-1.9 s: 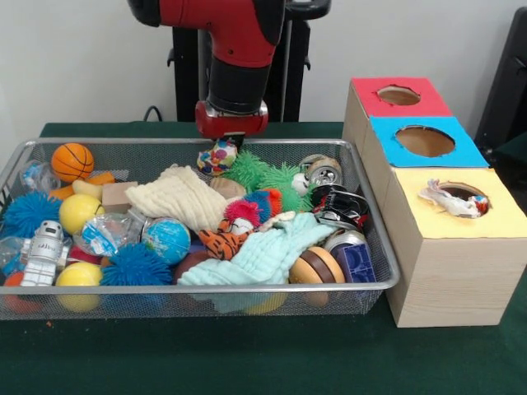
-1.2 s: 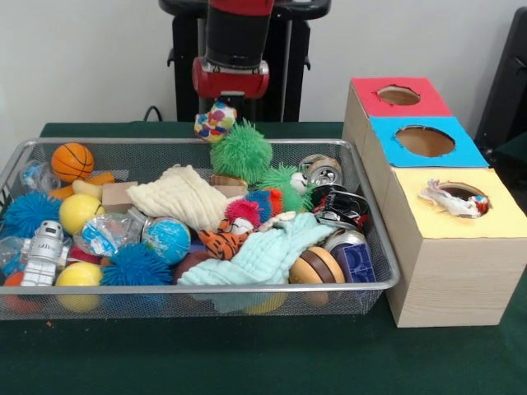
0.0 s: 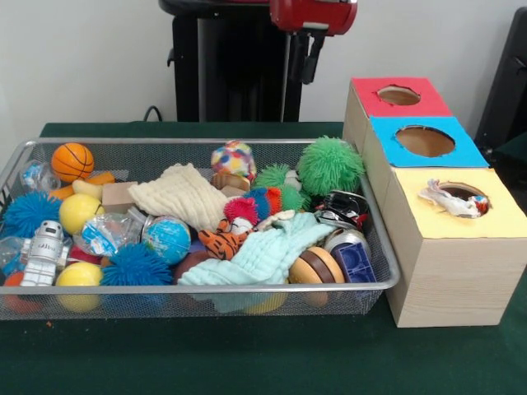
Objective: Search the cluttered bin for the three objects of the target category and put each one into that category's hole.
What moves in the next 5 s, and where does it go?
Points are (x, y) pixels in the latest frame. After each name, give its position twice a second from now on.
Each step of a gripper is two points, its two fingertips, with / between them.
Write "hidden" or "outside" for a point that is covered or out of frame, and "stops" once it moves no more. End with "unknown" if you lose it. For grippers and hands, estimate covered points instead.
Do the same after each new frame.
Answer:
crumpled polka-dot paper: (233, 162) (225, 167) (224, 168) (226, 175) (228, 177) (228, 148) (247, 87) (324, 65) (395, 73) (410, 111) (428, 146)
gripper: (295, 80)/(307, 82) (258, 95)/(270, 97) (215, 131)/(254, 132) (213, 171)/(249, 172) (221, 173)/(236, 174) (221, 140)/(232, 142) (238, 73)/(251, 75) (313, 49)/(326, 51) (381, 55)/(395, 56) (398, 91)/(412, 93) (416, 128)/(432, 129)

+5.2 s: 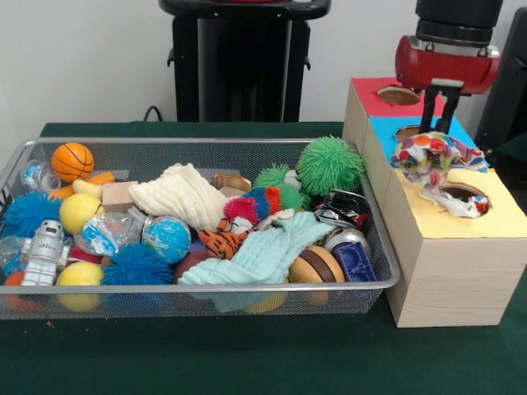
crumpled polka-dot paper: (435, 156) (454, 183) (452, 186) (451, 192) (463, 199) (468, 191) (467, 191) (469, 185) (469, 183) stops
gripper: (423, 138)/(439, 140) (440, 165)/(458, 167) (434, 188)/(451, 190) (436, 196)/(454, 198) (445, 228)/(464, 230) (453, 222)/(471, 224) (448, 219)/(476, 221) (437, 207)/(482, 211) (438, 190)/(481, 194) (418, 166)/(458, 172) (391, 140)/(434, 148)

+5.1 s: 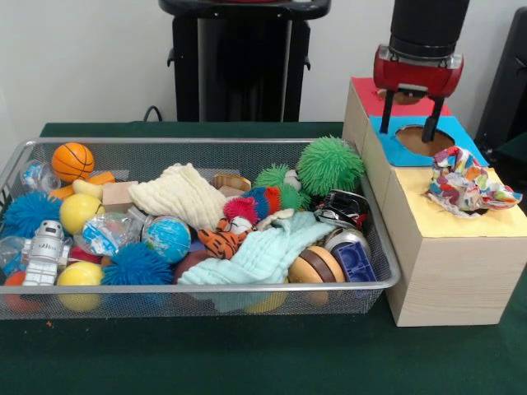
crumpled polka-dot paper: (471, 181) (471, 181) (471, 181) (471, 181) (471, 181) (471, 181) (480, 172) (486, 165) stops
gripper: (383, 132)/(427, 141) (404, 65)/(418, 68) (410, 48)/(425, 51) (411, 69)/(428, 73) (406, 123)/(423, 128) (403, 187)/(420, 192) (439, 173)/(454, 178) (453, 141)/(469, 146) (449, 109)/(466, 114) (459, 85)/(476, 89) (490, 85)/(507, 88)

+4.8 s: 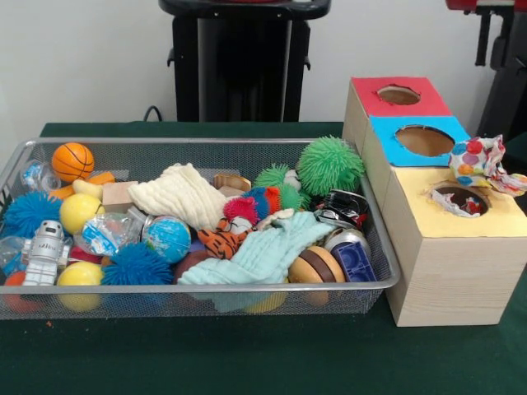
gripper: (479, 65)/(497, 68) (507, 114)/(524, 118) (492, 159)/(507, 163) (462, 135)/(474, 139) (465, 121)/(478, 126) (469, 122)/(486, 127) (436, 134)/(454, 140) (371, 181)/(386, 186) (376, 134)/(390, 140) (413, 71)/(427, 77) (484, 74)/(498, 79)

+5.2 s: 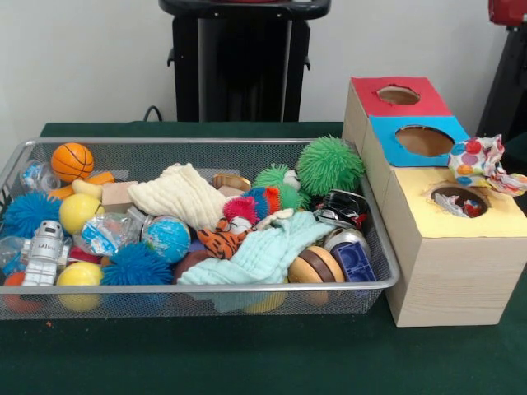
gripper: (512, 75)/(525, 80) (489, 132)/(504, 137) (471, 144)/(485, 150) (476, 142)/(492, 148) (432, 151)/(450, 157) (377, 169)/(392, 177) (414, 102)/(429, 110) (470, 32)/(487, 39) outside (501, 135)/(515, 142) (482, 135)/(498, 142)

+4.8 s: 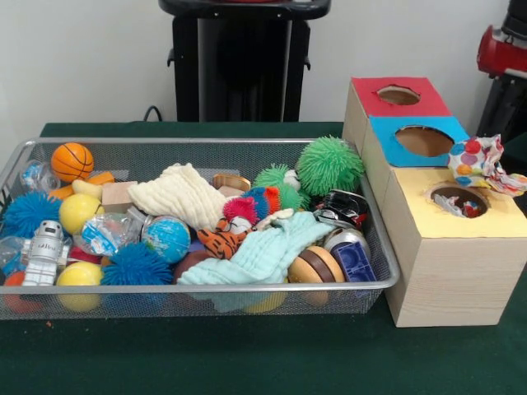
gripper: (486, 128)/(501, 135) (476, 144)/(494, 151) (408, 170)/(427, 179) (419, 89)/(436, 96) outside outside outside (513, 128)/(523, 134) (496, 138)/(510, 144) (475, 149)/(490, 154) (479, 142)/(494, 149)

